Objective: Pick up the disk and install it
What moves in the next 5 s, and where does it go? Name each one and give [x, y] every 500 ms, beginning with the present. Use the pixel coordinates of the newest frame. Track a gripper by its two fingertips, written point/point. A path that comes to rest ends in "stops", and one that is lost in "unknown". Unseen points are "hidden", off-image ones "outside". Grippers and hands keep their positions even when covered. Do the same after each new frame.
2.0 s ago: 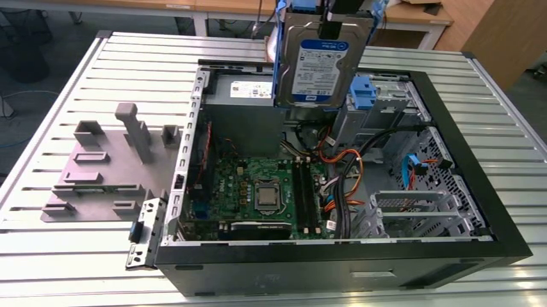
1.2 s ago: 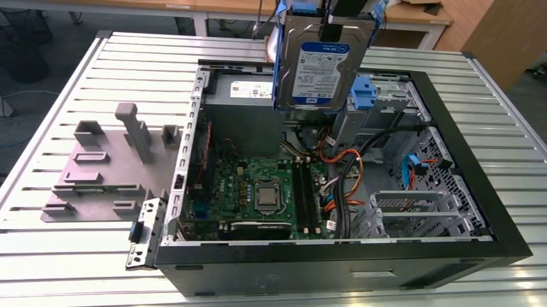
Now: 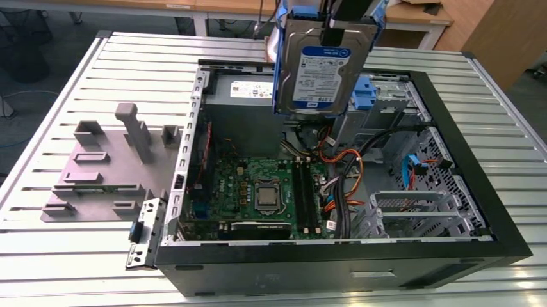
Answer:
hard disk in blue caddy: [320, 65] [322, 68] [324, 71] [325, 74] [327, 77] [329, 80] [331, 84] [332, 88] [335, 92] [337, 97] [339, 101]
black Robotiq gripper: [331, 44]/[328, 34] [332, 48]/[329, 37] [334, 51]/[331, 40] [335, 54]/[333, 43] [337, 57]/[335, 47] [340, 61]/[336, 50] [342, 65]/[338, 54] [344, 69]/[340, 58] [346, 74]/[343, 63] [349, 79]/[346, 68] [352, 84]/[349, 73]

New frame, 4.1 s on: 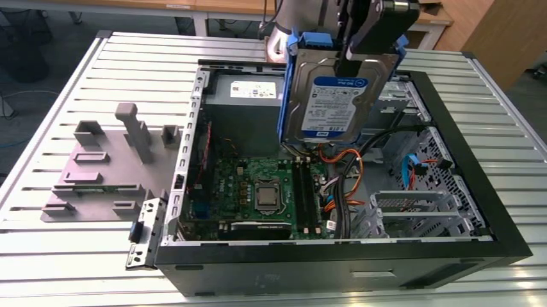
hard disk in blue caddy: [335, 93] [337, 98] [340, 102] [342, 107] [344, 112] [347, 116] [351, 121] [356, 125] [360, 127] [364, 128] [366, 129]
black Robotiq gripper: [347, 75]/[344, 64] [350, 80]/[346, 69] [353, 85]/[349, 74] [355, 90]/[352, 79] [358, 96]/[355, 84] [362, 100]/[358, 88] [366, 106]/[362, 94] [370, 111]/[366, 99] [375, 113]/[370, 101] [380, 115]/[375, 103] [382, 115]/[377, 103]

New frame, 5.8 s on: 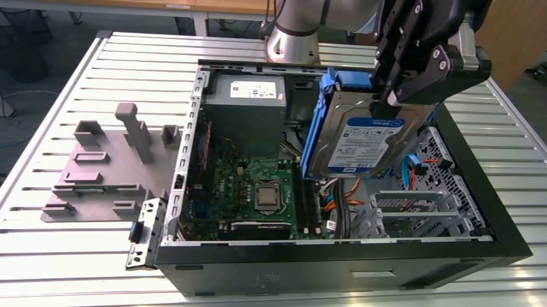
hard disk in blue caddy: [368, 130] [370, 132] [374, 136] [380, 140] [384, 144] [386, 146] [388, 149] [397, 150] [409, 151] [422, 152] [433, 152]
black Robotiq gripper: [384, 117]/[379, 105] [387, 120]/[382, 107] [392, 124]/[387, 111] [399, 129]/[393, 116] [404, 134]/[398, 121] [406, 136]/[400, 124] [409, 141]/[403, 128] [418, 142]/[412, 129] [433, 142]/[427, 129] [448, 143]/[441, 130] [461, 145]/[454, 133]

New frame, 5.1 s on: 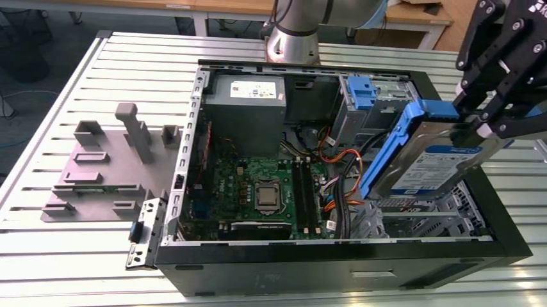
hard disk in blue caddy: [435, 153] [444, 153] [452, 154] [459, 156] [459, 159] [458, 161] [457, 162] [456, 164] [454, 165] stops
black Robotiq gripper: [464, 146]/[456, 133] [475, 146]/[467, 134] [485, 148]/[477, 135] [493, 150]/[485, 137] [493, 154]/[485, 141] [493, 155]/[484, 143] [491, 157]/[483, 144] [489, 158]/[481, 146] [487, 159]/[479, 147] stops

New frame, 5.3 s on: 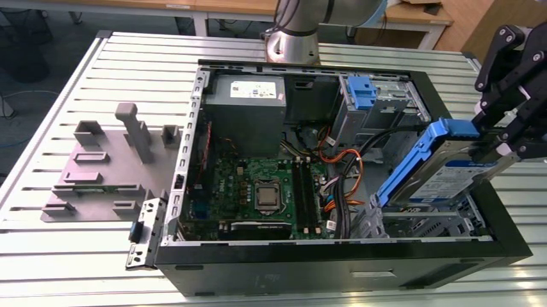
hard disk in blue caddy: [450, 167] [448, 171] [443, 175] [438, 180] [433, 184] [431, 187] [427, 191] [422, 196] [419, 199] [417, 202] [414, 205]
black Robotiq gripper: [483, 162]/[474, 149] [479, 166]/[470, 153] [473, 171]/[465, 158] [467, 176]/[460, 163] [463, 180]/[455, 168] [459, 184]/[451, 172] [454, 188]/[447, 176] [448, 194]/[441, 182] [444, 197]/[437, 185] [441, 200]/[434, 188] [440, 203]/[431, 188]

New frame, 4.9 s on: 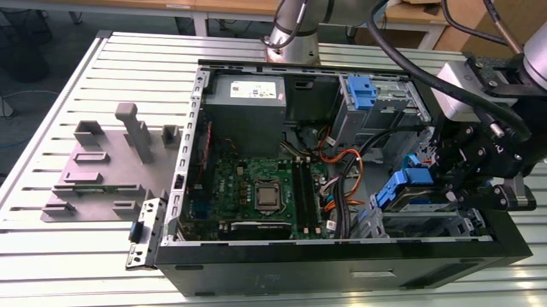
hard disk in blue caddy: [415, 204] [407, 212] [402, 217] [399, 221] stops
black Robotiq gripper: [439, 202]/[432, 190] [442, 206]/[426, 179] [443, 207]/[423, 174] [443, 207]/[421, 171] [436, 207]/[418, 172] [431, 207]/[415, 173] [430, 206]/[414, 173] [428, 206]/[413, 172] stops

